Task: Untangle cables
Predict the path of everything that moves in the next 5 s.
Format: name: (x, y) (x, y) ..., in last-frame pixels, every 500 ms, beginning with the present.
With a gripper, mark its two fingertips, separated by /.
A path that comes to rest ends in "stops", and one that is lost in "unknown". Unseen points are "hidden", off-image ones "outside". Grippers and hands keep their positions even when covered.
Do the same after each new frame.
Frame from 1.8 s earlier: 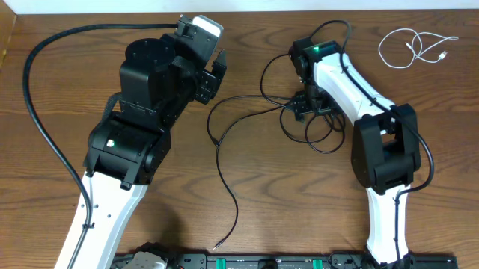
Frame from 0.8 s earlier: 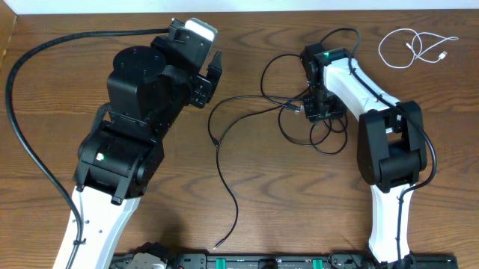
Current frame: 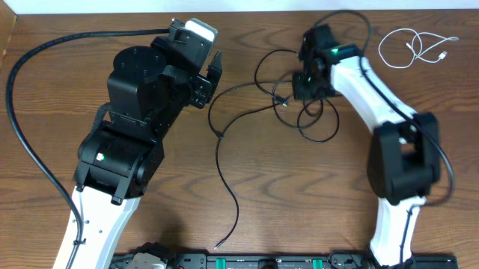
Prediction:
long black cable: (281, 91) (295, 60) (384, 102) (364, 117) (296, 74) (296, 73) (301, 74) (296, 73) (274, 60) (240, 48) (234, 54)
short black cable: (245, 134) (237, 120) (309, 128) (339, 141) (313, 126) (308, 123) (304, 132) (297, 141) (284, 129) (271, 117) (276, 124)
robot's left gripper: (188, 36)/(219, 54) (189, 36)/(220, 54) (224, 47)/(249, 69) (258, 63)/(276, 91) (259, 64)/(277, 92) (260, 64)/(277, 92) (265, 64)/(281, 90) (266, 64)/(280, 89) (247, 52)/(248, 53) (147, 24)/(149, 25) (92, 25)/(95, 25)
robot's right gripper: (301, 92)/(301, 92) (338, 10)/(338, 10) (433, 17)/(433, 17) (359, 4)/(359, 4) (278, 4)/(278, 4) outside outside (299, 1)/(299, 1) (300, 4)/(300, 4) (365, 6)/(365, 6) (388, 58)/(388, 58)

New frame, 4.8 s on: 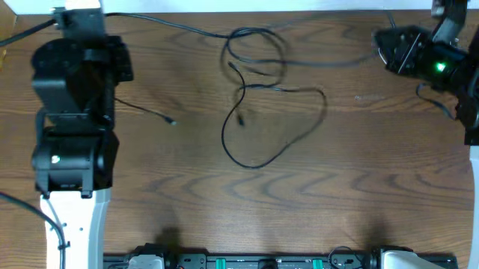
long black cable: (228, 46) (239, 64) (243, 86) (204, 96) (173, 104) (176, 103) (177, 100) (178, 98) (179, 93) (187, 92) (197, 92)
short black cable: (268, 117) (284, 132) (284, 142) (274, 138) (266, 134) (266, 134) (266, 134) (265, 136) (260, 135) (254, 132) (254, 131)
robot's left gripper: (96, 26)/(98, 25) (80, 28)/(82, 28) (94, 35)/(96, 35) (57, 36)/(59, 36) (66, 36)/(68, 35) (91, 35)/(93, 35) (101, 35)/(103, 35) (103, 35)/(105, 35) (102, 35)/(104, 36) (91, 33)/(139, 38) (153, 26)/(188, 43)
robot's right gripper: (380, 38)/(380, 38) (374, 85)/(374, 85) (368, 123)/(368, 123) (357, 105)/(385, 122) (311, 87)/(337, 93) (265, 103)/(284, 102) (266, 96)/(284, 96) (263, 99)/(280, 99) (267, 100)/(267, 100) (273, 65)/(273, 65) (271, 59)/(271, 59)

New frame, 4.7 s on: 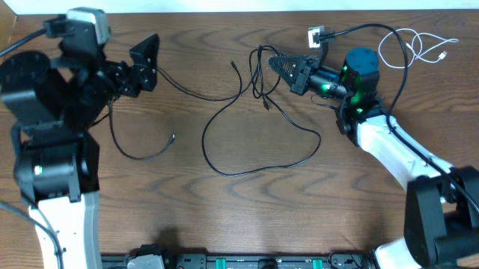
long black cable: (192, 94) (201, 91) (208, 88) (214, 88) (216, 89) (217, 88) (217, 86) (222, 83) (247, 96) (261, 106) (259, 102)
short black cable: (254, 131) (254, 131) (253, 130) (252, 130) (252, 130) (252, 129) (250, 127) (253, 125) (269, 136) (271, 141) (267, 140)
robot's left gripper: (113, 28)/(158, 38) (182, 30)/(213, 51) (217, 39)/(243, 60) (234, 45)/(258, 66) (235, 45)/(258, 67) (242, 49)/(260, 66) (240, 50)/(242, 51) (193, 41)/(195, 41) (98, 29)/(100, 29) (61, 33)/(63, 33) (140, 27)/(166, 32)
robot's right gripper: (271, 61)/(271, 61) (273, 54)/(273, 54) (280, 48)/(280, 48) (278, 50)/(278, 50) (277, 50)/(277, 50) (275, 49)/(275, 49) (274, 51)/(274, 51) (306, 73)/(306, 73) (363, 94)/(363, 94) (396, 102)/(396, 102) (331, 58)/(331, 58)

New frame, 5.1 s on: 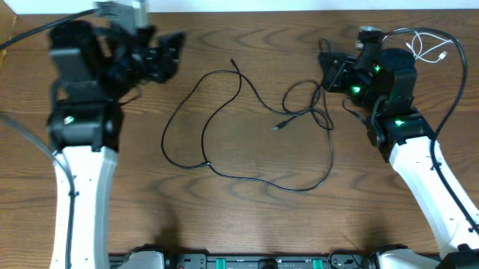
long black cable: (258, 101) (266, 92) (274, 82) (279, 78) (282, 78) (285, 78) (286, 78) (278, 91) (271, 101) (279, 83) (287, 73)
short black cable: (266, 140) (260, 136) (255, 132) (253, 131) (254, 132) (254, 133) (254, 132) (256, 133) (258, 133) (257, 128) (254, 128)
robot's left gripper: (162, 29)/(187, 36) (218, 42)/(238, 53) (259, 59)/(278, 75) (264, 65)/(280, 78) (274, 71)/(289, 84) (281, 76)/(293, 88) (282, 77)/(293, 88) (289, 84)/(294, 90) (248, 58)/(255, 62) (265, 65)/(279, 78) (275, 73)/(288, 86)
robot's right gripper: (320, 54)/(320, 54) (321, 28)/(321, 28) (327, 20)/(327, 20) (331, 22)/(331, 22) (336, 21)/(336, 21) (340, 20)/(340, 20) (340, 19)/(340, 19) (340, 20)/(340, 20) (340, 48)/(340, 48) (343, 13)/(343, 13) (343, 3)/(343, 3)

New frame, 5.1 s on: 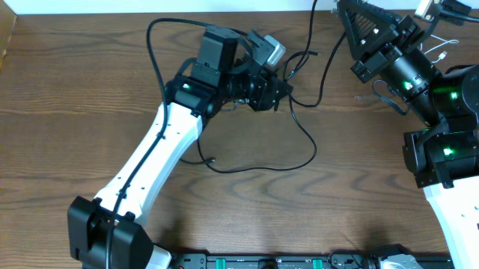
long black cable: (287, 73) (290, 73) (286, 74) (284, 74) (269, 76) (253, 82) (239, 85) (227, 85) (220, 90) (215, 95) (221, 95)
short black cable: (254, 128) (255, 129) (253, 130) (253, 132) (250, 131) (248, 132) (244, 133) (240, 134) (230, 136) (223, 141) (238, 139)
robot's left gripper: (279, 76)/(292, 89) (283, 78)/(296, 91) (288, 73)/(297, 83) (292, 82)/(296, 86) (275, 74)/(276, 74) (259, 62)/(260, 63) (240, 54)/(241, 55) (232, 52)/(233, 53) (231, 52)/(232, 53) (233, 52)/(234, 53) (216, 48)/(217, 48)
robot's right gripper: (342, 4)/(342, 4) (340, 6)/(340, 6) (329, 11)/(329, 11) (332, 9)/(332, 9) (330, 19)/(330, 19) (352, 48)/(352, 48) (335, 57)/(373, 69) (263, 72)/(296, 66) (236, 96)/(264, 86) (249, 113)/(249, 113) (288, 107)/(288, 107)

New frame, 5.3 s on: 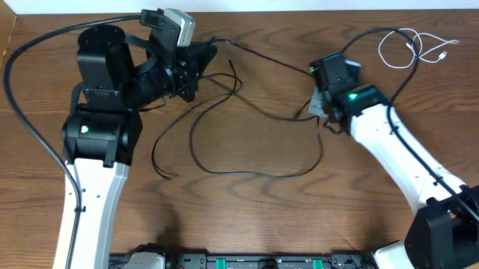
long black cable: (228, 93) (223, 93) (217, 90) (217, 90) (216, 91) (212, 91) (209, 92) (208, 93) (207, 93) (207, 91) (223, 108)
short black cable: (253, 134) (251, 124) (247, 124) (247, 124) (247, 124) (246, 125) (244, 125) (244, 126) (243, 125) (247, 116) (266, 127)
robot's left gripper: (212, 46)/(213, 47) (207, 45)/(209, 45) (211, 43)/(212, 44) (211, 42)/(212, 43) (209, 43)/(211, 44) (196, 39)/(197, 40) (195, 39)/(196, 39) (192, 40)/(194, 41) (191, 43)/(192, 44) (190, 38)/(196, 42) (180, 30)/(215, 49)
robot's right gripper: (325, 101)/(333, 103) (294, 71)/(332, 77) (272, 75)/(305, 72) (251, 106)/(285, 102) (255, 109)/(290, 109) (293, 101)/(329, 107) (289, 117)/(324, 119) (282, 127)/(314, 127) (286, 127)/(293, 127) (298, 104)/(298, 104) (321, 76)/(321, 76)

